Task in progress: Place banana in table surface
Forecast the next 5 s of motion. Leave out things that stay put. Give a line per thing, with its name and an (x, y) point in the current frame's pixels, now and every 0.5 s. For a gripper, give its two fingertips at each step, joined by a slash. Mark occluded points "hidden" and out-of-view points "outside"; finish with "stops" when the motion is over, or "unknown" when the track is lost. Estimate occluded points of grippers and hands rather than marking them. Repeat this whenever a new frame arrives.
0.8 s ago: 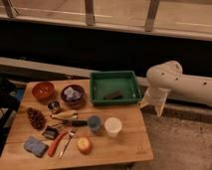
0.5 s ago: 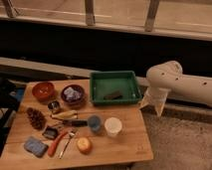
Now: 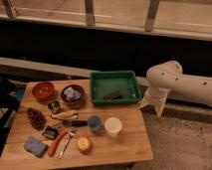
robot's right gripper: (142, 106)/(162, 115) (142, 106)/(162, 115) (142, 106)/(162, 115) (140, 106)/(159, 114) (117, 101)/(137, 106) (103, 100)/(122, 103) (101, 101)/(120, 103) (82, 103)/(101, 103) (66, 105)/(84, 104) (66, 105)/(85, 105) (61, 109)/(79, 108)

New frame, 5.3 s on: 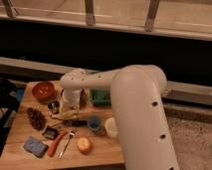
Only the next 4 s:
yellow banana: (65, 115) (65, 115) (66, 115) (67, 113) (69, 109) (71, 105) (73, 107) (73, 114) (73, 115)
robot's right gripper: (60, 112)/(78, 110) (61, 114)/(78, 111) (64, 115)/(71, 114) (67, 112)/(69, 112) (67, 102)/(68, 102) (70, 95)/(71, 95) (73, 103)/(75, 103) (69, 111)/(77, 111) (62, 112)/(81, 111)

